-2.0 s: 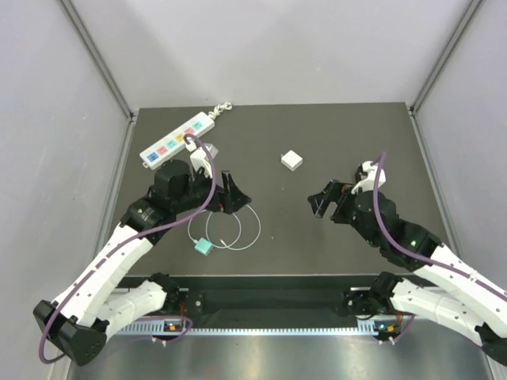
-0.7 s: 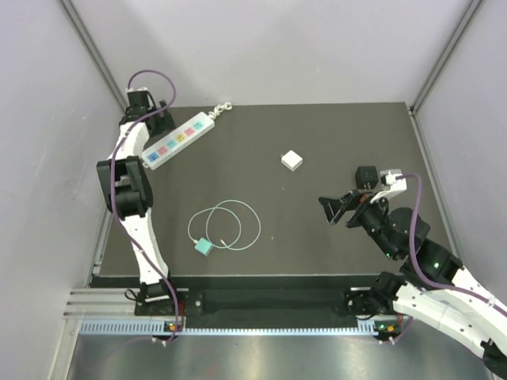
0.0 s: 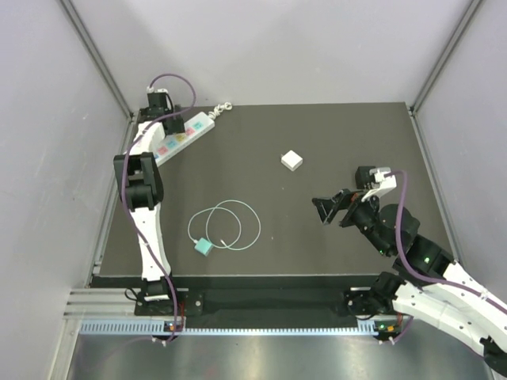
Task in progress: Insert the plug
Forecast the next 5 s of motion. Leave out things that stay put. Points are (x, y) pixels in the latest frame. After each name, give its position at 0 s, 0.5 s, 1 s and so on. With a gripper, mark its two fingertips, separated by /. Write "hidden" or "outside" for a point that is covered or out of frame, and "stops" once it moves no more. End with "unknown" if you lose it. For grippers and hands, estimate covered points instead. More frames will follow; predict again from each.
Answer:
white power strip: (177, 140) (179, 143) (183, 150) (196, 161) (225, 177) (230, 181) stops
teal charger with cable: (204, 247) (204, 247) (204, 247) (204, 247) (203, 247) (202, 249) (202, 249) (202, 249) (203, 249) (204, 243) (229, 231)
robot's left gripper: (155, 134)/(178, 130) (158, 133)/(179, 129) (168, 143)/(187, 137) (183, 154)/(201, 148) (214, 163)/(233, 164) (197, 168)/(218, 165) (187, 221)/(209, 214) (195, 244)/(216, 236) (194, 257)/(212, 247) (198, 250)/(209, 245) (228, 219)/(242, 222)
robot's right gripper: (314, 197)/(339, 194) (313, 199)/(338, 195) (312, 203)/(336, 201) (305, 208)/(330, 207) (310, 214)/(334, 213) (312, 220)/(337, 220) (310, 225)/(335, 225) (306, 230)/(330, 228) (305, 228)/(328, 227) (306, 230)/(329, 228) (301, 208)/(323, 203)

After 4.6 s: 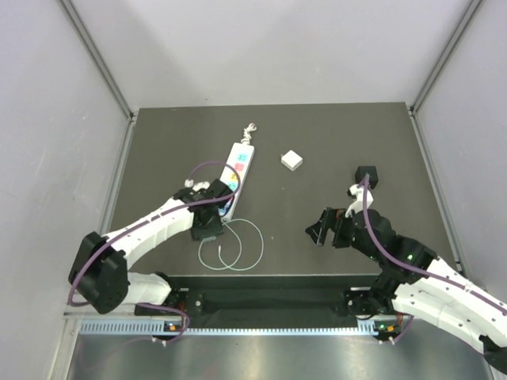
white power strip: (231, 181) (231, 181) (231, 181) (231, 181) (231, 181) (231, 181) (231, 181) (231, 181) (235, 182) (245, 183) (245, 183)
teal charger with cable: (208, 235) (237, 229) (258, 222) (255, 218) (257, 218) (271, 204) (293, 188) (288, 184) (269, 165) (255, 151) (255, 151)
robot's left gripper: (202, 238)/(214, 235) (241, 221)/(253, 226) (250, 219)/(260, 228) (249, 218)/(259, 228) (250, 217)/(260, 227) (249, 213)/(267, 230) (211, 181)/(219, 179) (199, 193)/(199, 193) (210, 207)/(210, 207) (224, 212)/(230, 209) (201, 205)/(224, 196)
robot's right gripper: (307, 228)/(331, 227) (293, 209)/(313, 202) (266, 216)/(283, 208) (254, 219)/(265, 215) (253, 219)/(256, 218) (273, 199)/(278, 199) (296, 187)/(302, 187) (286, 194)/(292, 194) (265, 157)/(272, 157) (252, 150)/(259, 149) (252, 151)/(258, 150)

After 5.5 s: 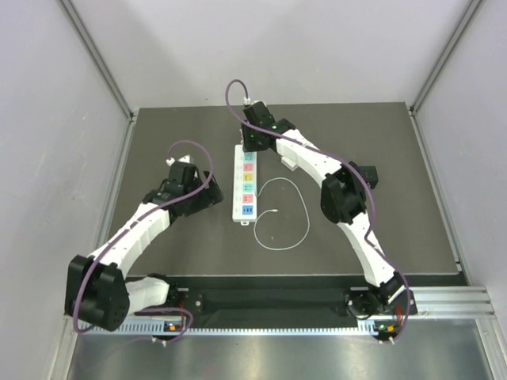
white power strip: (245, 183) (245, 183) (249, 185) (260, 199) (261, 207) stops
teal charger with cable: (251, 150) (274, 150) (301, 149) (305, 164) (293, 164) (277, 165) (266, 172) (263, 175) stops
robot's left gripper: (202, 207)/(224, 197) (223, 211)/(247, 205) (237, 208)/(259, 206) (250, 227)/(273, 228) (248, 215)/(275, 215) (205, 211)/(229, 203) (194, 208)/(218, 201) (195, 206)/(219, 201) stops
robot's right gripper: (245, 149)/(251, 148) (279, 147)/(286, 147) (298, 148)/(304, 148) (303, 163)/(309, 163) (294, 165)/(300, 164) (271, 165)/(277, 164) (263, 171)/(269, 171) stops

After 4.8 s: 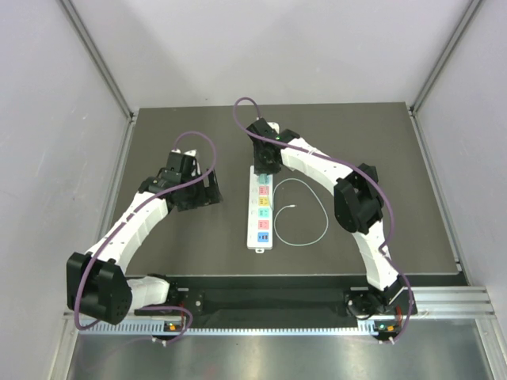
robot's left gripper: (197, 206)/(221, 200) (199, 206)/(223, 201) (199, 206)/(223, 201) (198, 205)/(222, 199) (196, 204)/(220, 198) (194, 203)/(218, 197) (192, 202)/(217, 196) (192, 202)/(217, 196) (191, 201)/(216, 195) stops
robot's right gripper: (260, 173)/(266, 173) (259, 171)/(265, 171) (261, 173)/(267, 173) (260, 175)/(266, 175) (259, 177)/(265, 177) (258, 178)/(264, 177) (256, 181)/(268, 179) (265, 161)/(284, 158) (303, 193)/(316, 191) (306, 188)/(316, 185) (329, 132)/(329, 132)

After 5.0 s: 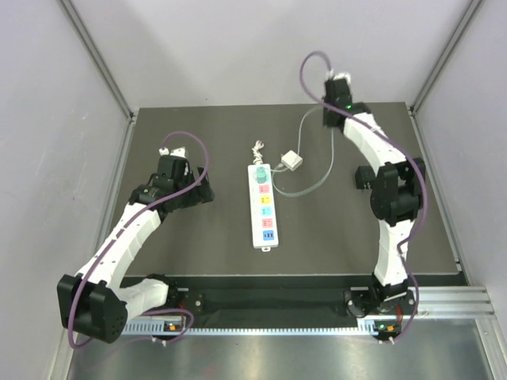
white square charger: (292, 160) (292, 160) (292, 160) (292, 160) (292, 160) (292, 160) (293, 159) (290, 155) (270, 149) (253, 187) (252, 193)
robot's left gripper: (187, 201)/(212, 195) (186, 202)/(212, 195) (188, 202)/(213, 195) (188, 201)/(213, 195) (188, 201)/(213, 195) (187, 201)/(212, 195) (188, 200)/(212, 195) (198, 200)/(219, 194) (218, 176)/(234, 170) (236, 177)/(248, 171) (247, 188)/(250, 185)
robot's right gripper: (333, 122)/(333, 122) (334, 100)/(347, 100) (317, 161)/(332, 161) (321, 160)/(340, 160) (291, 135)/(308, 131) (286, 151)/(301, 144) (285, 163)/(298, 156) (287, 154)/(297, 147) (269, 158)/(279, 146) (251, 192)/(260, 179) (249, 197)/(257, 183)

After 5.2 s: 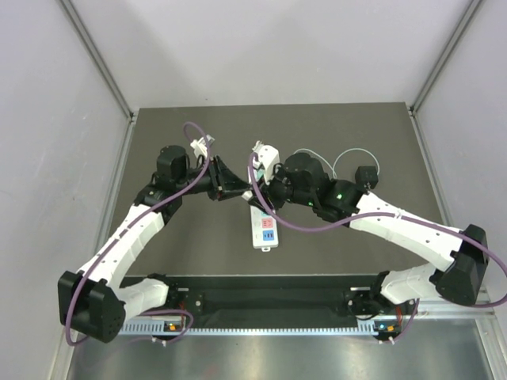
white square charger: (251, 196) (258, 198) (261, 198) (261, 198) (259, 201) (265, 196) (269, 192) hidden hidden hidden (267, 192)
robot's left gripper: (249, 190)/(252, 187) (252, 193)/(255, 188) (254, 197)/(256, 191) (255, 196)/(257, 189) (254, 197)/(256, 190) (255, 202)/(257, 186) (231, 186)/(244, 174) (200, 210)/(213, 197) (192, 208)/(205, 195) (188, 209)/(202, 196) (188, 209)/(201, 196)
robot's right gripper: (250, 198)/(259, 186) (274, 207)/(288, 183) (279, 207)/(291, 182) (265, 212)/(271, 191) (257, 205)/(261, 193) (256, 199)/(258, 191) (274, 186)/(277, 176) (266, 195)/(264, 186) (260, 199)/(258, 192) (263, 201)/(261, 194) (266, 200)/(264, 192)

